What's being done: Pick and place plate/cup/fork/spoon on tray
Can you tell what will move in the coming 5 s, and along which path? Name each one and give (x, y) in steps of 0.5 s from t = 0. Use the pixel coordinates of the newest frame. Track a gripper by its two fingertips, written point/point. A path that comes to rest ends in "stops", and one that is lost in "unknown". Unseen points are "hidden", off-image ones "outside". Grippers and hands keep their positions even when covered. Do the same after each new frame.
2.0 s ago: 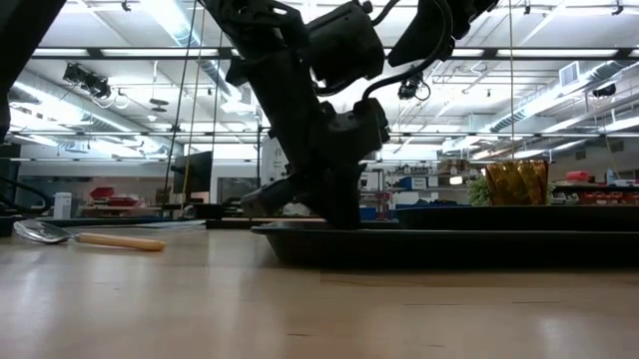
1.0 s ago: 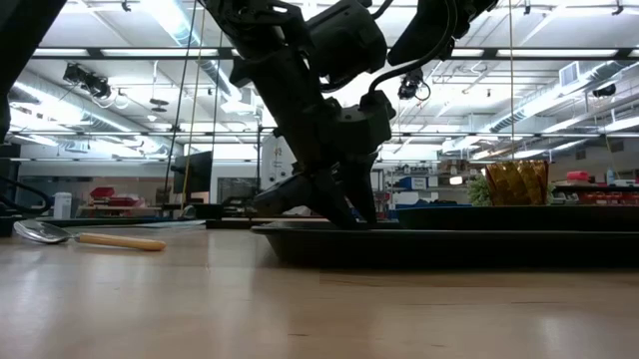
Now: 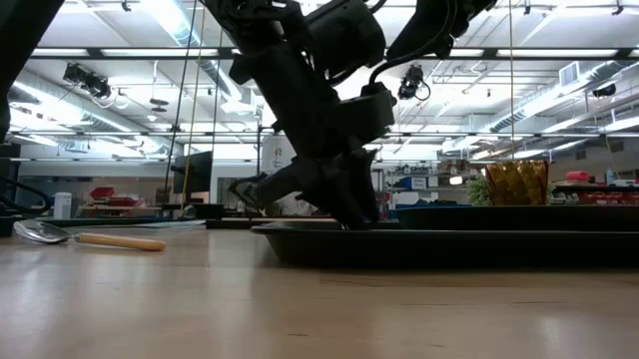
metal fork: (349, 235) hidden hidden (361, 235) (362, 235) (362, 235) (362, 235) (364, 235) (365, 235) stops
left gripper: (365, 233)/(376, 224) (367, 241)/(379, 235) (370, 240)/(381, 233) (373, 230)/(384, 221) (372, 225)/(382, 216) (348, 225)/(357, 217) (347, 232)/(352, 227) (354, 232)/(358, 229) (352, 223)/(357, 220) (355, 229)/(360, 226) (310, 191)/(315, 189)

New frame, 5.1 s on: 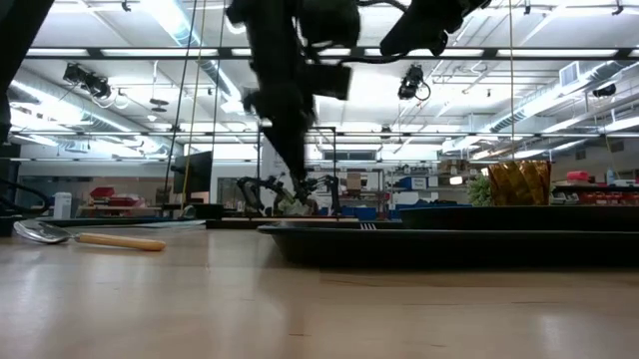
wooden-handled spoon: (88, 237) (88, 237) (88, 237) (88, 237) (88, 237) (88, 237) (88, 237) (88, 237) (88, 237) (85, 238) (70, 239)
left gripper: (299, 182)/(304, 179) (238, 160)/(245, 160) (233, 131)/(241, 130) (227, 114)/(242, 112) (112, 148)/(139, 150) (147, 135)/(163, 138) (114, 175)/(125, 176) (66, 200)/(88, 204) (120, 221)/(137, 219) (136, 246)/(149, 246) (105, 247)/(114, 245)
right gripper: (379, 46)/(382, 56) (378, 35)/(382, 44) (380, 34)/(384, 42) (383, 50)/(387, 58) (396, 55)/(400, 62) (398, 49)/(401, 57) (398, 49)/(401, 57) (399, 45)/(402, 54) (400, 40)/(403, 49) stops

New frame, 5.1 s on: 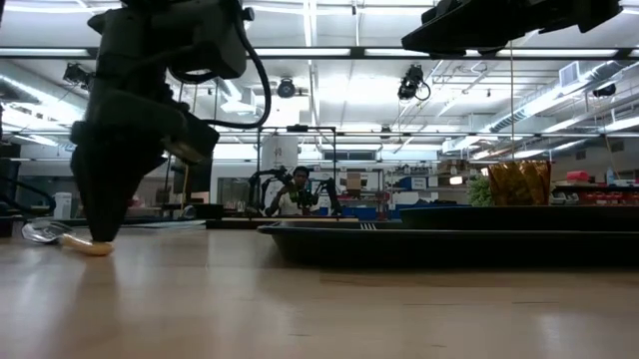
wooden-handled spoon: (67, 239) (33, 239) (28, 239) (28, 239) (31, 239) (40, 238) (63, 219) (163, 206) (281, 195) (336, 214) (345, 230)
left gripper: (99, 247)/(107, 245) (12, 246)/(14, 242) (7, 200)/(14, 200) (18, 191)/(43, 190) (21, 221)/(51, 220) (28, 244)/(45, 244) (62, 228)/(75, 228) (162, 209)/(176, 209) (278, 193)/(293, 192) (331, 217)/(345, 213) (340, 231)/(357, 229)
right gripper: (401, 40)/(404, 49) (402, 41)/(405, 51) (403, 42)/(406, 52) (403, 43)/(406, 53) (404, 43)/(407, 53) (405, 42)/(409, 52) (407, 41)/(411, 51) (411, 37)/(415, 47) (416, 32)/(420, 41) (418, 21)/(422, 31) (419, 17)/(423, 28)

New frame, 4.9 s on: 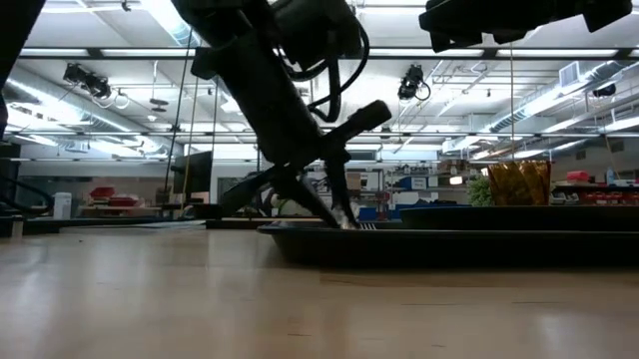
left gripper: (340, 230)/(357, 228) (337, 233)/(357, 232) (336, 234)/(361, 231) (335, 235)/(364, 229) (334, 236)/(366, 227) (339, 236)/(370, 225) (357, 228)/(384, 210) (364, 203)/(389, 187) (372, 178)/(394, 163) (359, 189)/(380, 177) (342, 230)/(363, 223)

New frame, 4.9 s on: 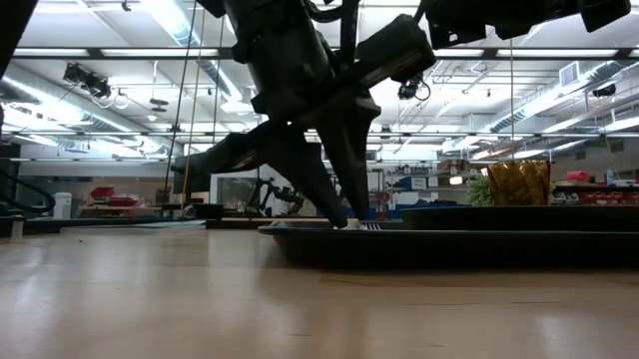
wooden-handled spoon: (348, 235) (348, 235) (350, 235) (352, 235) (352, 235) (347, 224) (355, 211) (360, 218) (355, 228) (350, 234) (347, 236)
left gripper: (342, 227)/(363, 219) (339, 242)/(362, 239) (337, 236)/(357, 232) (335, 230)/(352, 225) (343, 218)/(355, 216) (342, 226)/(353, 224) (335, 236)/(345, 234) (333, 236)/(342, 234) (334, 233)/(343, 231) (337, 223)/(346, 222) (334, 198)/(342, 197)

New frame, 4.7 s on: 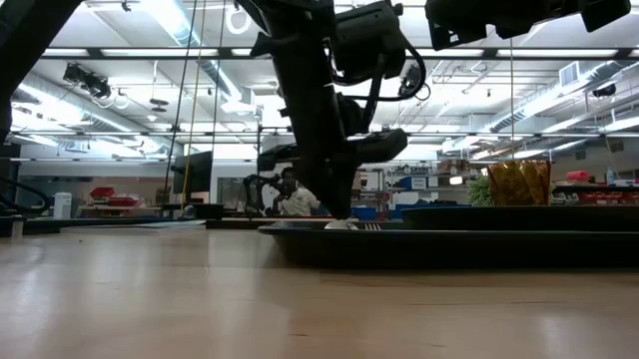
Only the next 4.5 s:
left gripper: (338, 219)/(347, 218) (331, 184)/(339, 183) (324, 148)/(330, 148) (323, 121)/(329, 121) (333, 107)/(340, 106) (343, 94)/(350, 91) (323, 57)/(330, 53) (295, 15)/(302, 9) outside outside
right gripper: (424, 7)/(427, 18) (434, 16)/(437, 26) (444, 25)/(447, 34) (454, 38)/(456, 46) (464, 54)/(464, 64) (473, 71)/(472, 82) stops

